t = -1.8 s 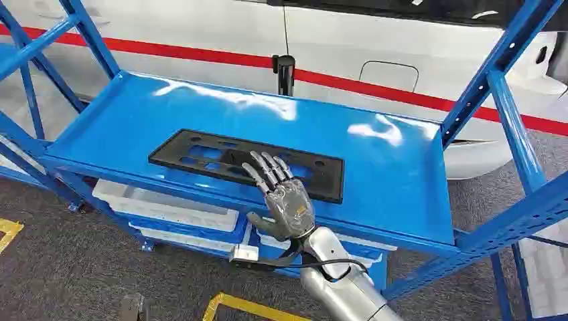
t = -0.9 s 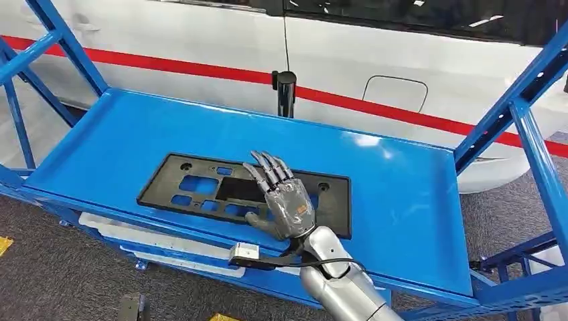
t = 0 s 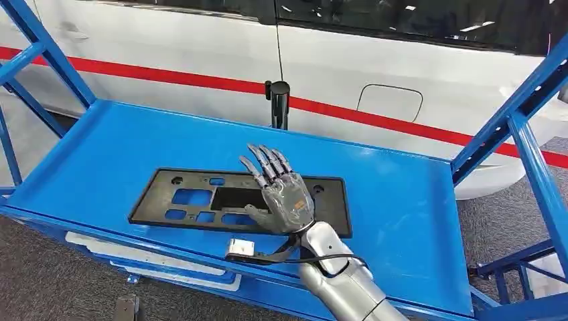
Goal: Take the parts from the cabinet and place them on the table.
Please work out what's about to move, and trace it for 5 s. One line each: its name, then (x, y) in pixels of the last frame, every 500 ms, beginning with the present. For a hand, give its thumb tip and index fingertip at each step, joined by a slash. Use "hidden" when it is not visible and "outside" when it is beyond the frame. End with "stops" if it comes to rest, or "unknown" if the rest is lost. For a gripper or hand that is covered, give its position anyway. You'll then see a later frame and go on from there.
black license plate holder: (240, 202) (229, 200) (251, 201) (253, 200) (255, 200) (255, 200) (255, 200) (255, 200) (255, 200) (256, 198) (258, 195)
right robot hand: (246, 207)/(240, 158) (251, 196)/(269, 141) (233, 230)/(242, 160) (226, 246)/(217, 178) (221, 252)/(201, 190) (219, 250)/(197, 195) (222, 250)/(199, 196) (231, 243)/(208, 193) (240, 236)/(217, 189) (249, 228)/(226, 183) (256, 217)/(238, 179)

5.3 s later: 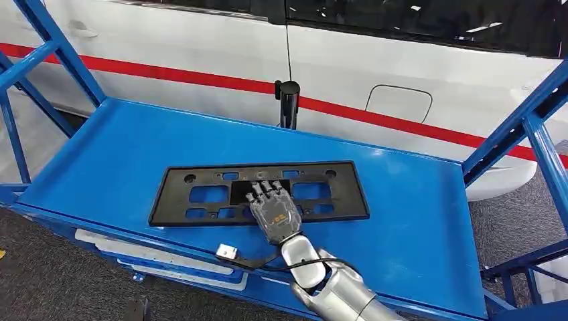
black license plate holder: (260, 193) (245, 176) (304, 87) (311, 82) (307, 79) (304, 78) (297, 81) (292, 85) (285, 87) (277, 86) (269, 86)
right robot hand: (259, 213)/(248, 196) (259, 200)/(251, 185) (297, 140)/(326, 125) (297, 134)/(325, 118) (293, 130)/(320, 112) (291, 129)/(318, 111) (287, 135)/(313, 118) (286, 142)/(310, 125) (282, 146)/(305, 128) (278, 148)/(302, 129) (277, 151)/(300, 130)

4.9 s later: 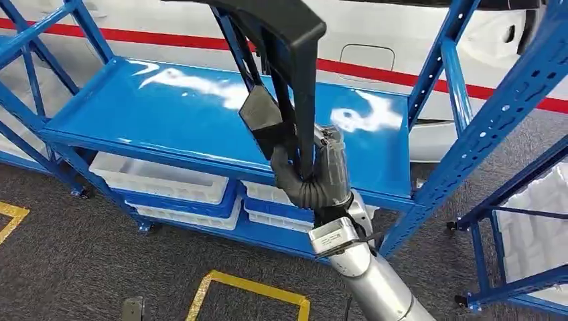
black license plate holder: (273, 85) (256, 89) (243, 93) (235, 98) (241, 100) (253, 99) (267, 98) (263, 96) (264, 94) (268, 93) (272, 92)
right robot hand: (278, 149)/(302, 129) (274, 156)/(297, 132) (271, 165)/(293, 138) (269, 175)/(289, 144) (272, 182)/(294, 154) (277, 182)/(301, 158) (284, 179)/(308, 160) (278, 179)/(305, 160) (280, 177)/(304, 157) (280, 174)/(305, 156) (280, 171)/(306, 155)
human hand on the right: outside outside outside outside outside outside outside outside (35, 100)/(41, 103) (79, 81)/(85, 84) (127, 61)/(133, 65)

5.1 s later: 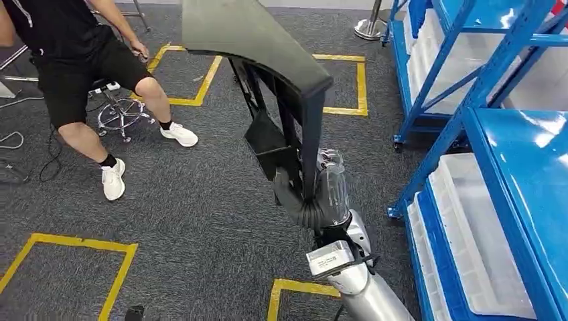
black license plate holder: (273, 92) (264, 93) (254, 93) (248, 94) (252, 95) (251, 93) (251, 95) (253, 92) (254, 94) (254, 97) (259, 95)
right robot hand: (280, 170)/(306, 154) (275, 168)/(300, 153) (269, 167)/(294, 151) (269, 170)/(293, 151) (274, 171)/(297, 153) (271, 171)/(295, 154) (273, 173)/(297, 154) (270, 171)/(296, 155) (272, 173)/(298, 156) stops
human hand on the right: (139, 56)/(146, 59) outside outside (280, 33)/(286, 40) (334, 37)/(339, 43) (381, 48)/(385, 55) (441, 68)/(444, 75) (478, 86)/(481, 92) (499, 97)/(500, 104) (520, 109)/(520, 116) (531, 117)/(531, 125)

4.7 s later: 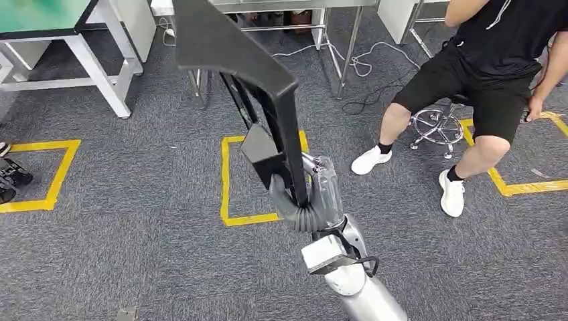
black license plate holder: (255, 98) (263, 94) (269, 90) (271, 90) (272, 87) (271, 83) (267, 83) (263, 86) (260, 89) (255, 90) (250, 90)
right robot hand: (275, 176)/(300, 158) (277, 173)/(302, 157) (279, 171)/(305, 157) (281, 171)/(306, 157) (280, 168)/(305, 154) (278, 164)/(303, 150) (275, 162)/(302, 150) (273, 163)/(301, 150) stops
human hand on the right: (528, 114)/(528, 121) (532, 120)/(532, 128) (537, 126)/(537, 134) (541, 131)/(541, 138) (553, 142)/(552, 150) (560, 152)/(558, 161) (562, 165)/(560, 173) (564, 174)/(562, 182) outside outside outside

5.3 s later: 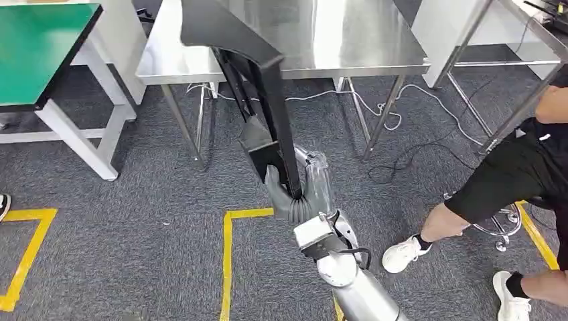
black license plate holder: (248, 91) (252, 90) (256, 89) (259, 86) (256, 85) (253, 84) (249, 87) (249, 91) (247, 94) (232, 120) (217, 146)
right robot hand: (271, 166)/(294, 150) (272, 165)/(296, 150) (273, 164)/(298, 150) (270, 161)/(298, 147) (268, 159)/(296, 146) (268, 157)/(295, 145) (268, 159)/(294, 145) (268, 161)/(293, 146) (268, 163)/(291, 148) (246, 167)/(257, 153) (223, 171)/(223, 159)

